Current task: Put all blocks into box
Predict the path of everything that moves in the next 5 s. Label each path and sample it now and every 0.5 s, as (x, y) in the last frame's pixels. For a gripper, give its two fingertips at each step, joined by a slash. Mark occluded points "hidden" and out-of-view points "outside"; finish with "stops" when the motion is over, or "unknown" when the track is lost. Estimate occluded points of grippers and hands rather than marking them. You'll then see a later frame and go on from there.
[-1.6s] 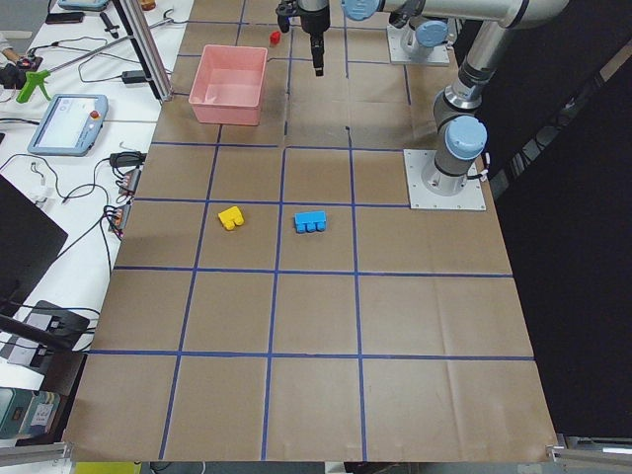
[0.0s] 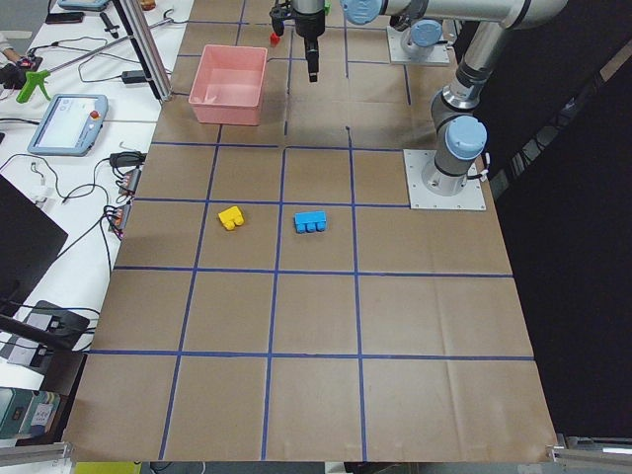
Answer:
blue block: (310, 221) (310, 221) (310, 221) (310, 221) (310, 221) (310, 221) (310, 221) (310, 221) (310, 221) (313, 218) (298, 192)
right gripper: (313, 81)/(312, 70) (309, 133)/(308, 120) (304, 184)/(303, 170) (300, 236)/(299, 220) (297, 238)/(296, 223) (295, 233)/(294, 218) (301, 234)/(300, 219) (304, 235)/(302, 220) (305, 236)/(303, 221) (308, 230)/(306, 218) (294, 202)/(293, 192)

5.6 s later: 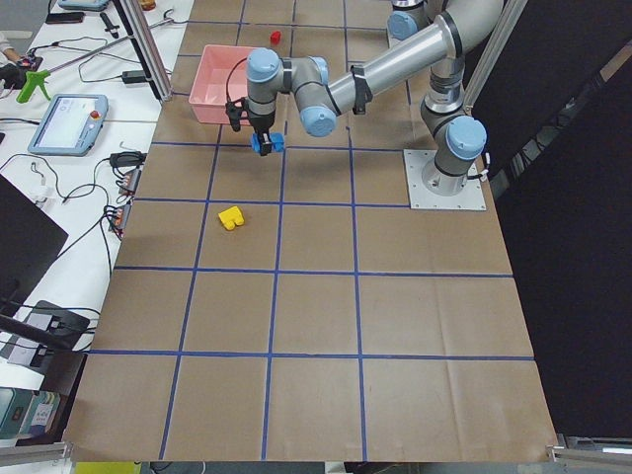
blue block: (268, 143) (254, 126) (241, 109) (229, 96) stops
yellow block: (231, 217) (231, 217) (231, 217) (231, 217) (231, 217) (231, 217) (231, 217) (231, 217) (230, 216) (229, 213) (228, 184)
green block: hidden hidden hidden hidden hidden hidden (235, 47) (236, 79) (237, 89) stops
right gripper: (266, 153)/(265, 143) (254, 128)/(252, 118) (242, 103)/(240, 92) (232, 89)/(230, 77) (232, 121)/(230, 108) (240, 182)/(235, 170) (244, 220)/(236, 208) (241, 226)/(232, 213) (239, 226)/(229, 213) (237, 222)/(228, 211) (236, 190)/(228, 181)
left gripper: outside outside outside outside outside outside (231, 47)/(231, 39) (232, 69)/(232, 60) outside outside outside

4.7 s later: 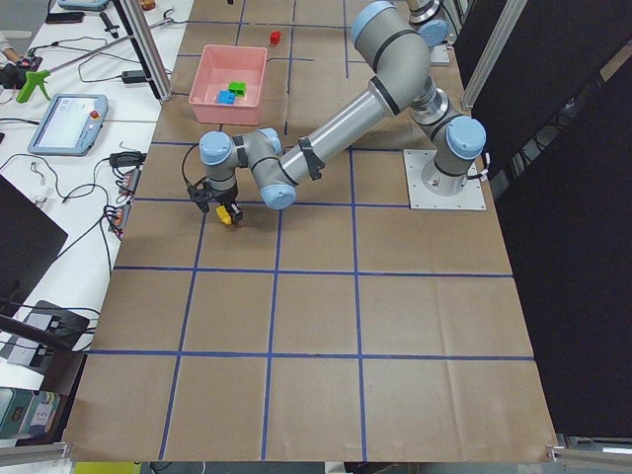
yellow block: (228, 212) (228, 163) (229, 115) (228, 77) (223, 82) (219, 86) stops
red block: (275, 38) hidden hidden hidden hidden (275, 38) hidden hidden hidden hidden (231, 11)
right gripper: (236, 220)/(228, 210) (235, 169)/(228, 160) (235, 118)/(227, 110) (234, 81)/(227, 72) (232, 93)/(225, 83) (231, 105)/(225, 93) (237, 111)/(233, 99) (243, 117)/(241, 104) (255, 109)/(254, 96) (270, 95)/(269, 83) (284, 81)/(284, 69)
left gripper: outside outside outside (275, 16)/(271, 9) (280, 26)/(271, 21) (284, 36)/(272, 31) outside outside outside outside (235, 14)/(234, 7)

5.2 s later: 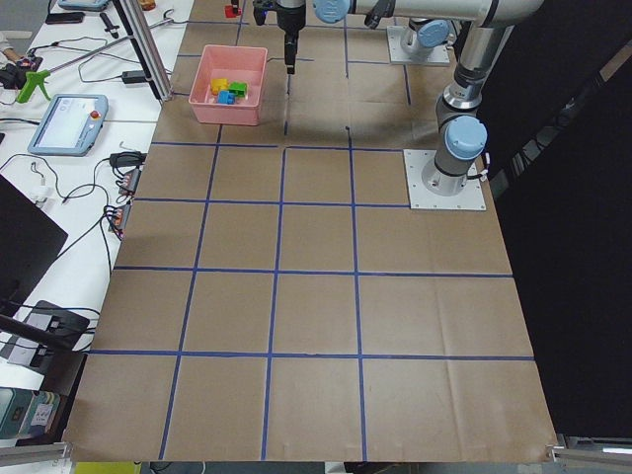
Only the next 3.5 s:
red block: (231, 11) (235, 36) (239, 62) (241, 73) stops
left gripper: (235, 14)/(234, 7) (233, 38)/(233, 30) (232, 62)/(232, 53) outside outside outside outside outside

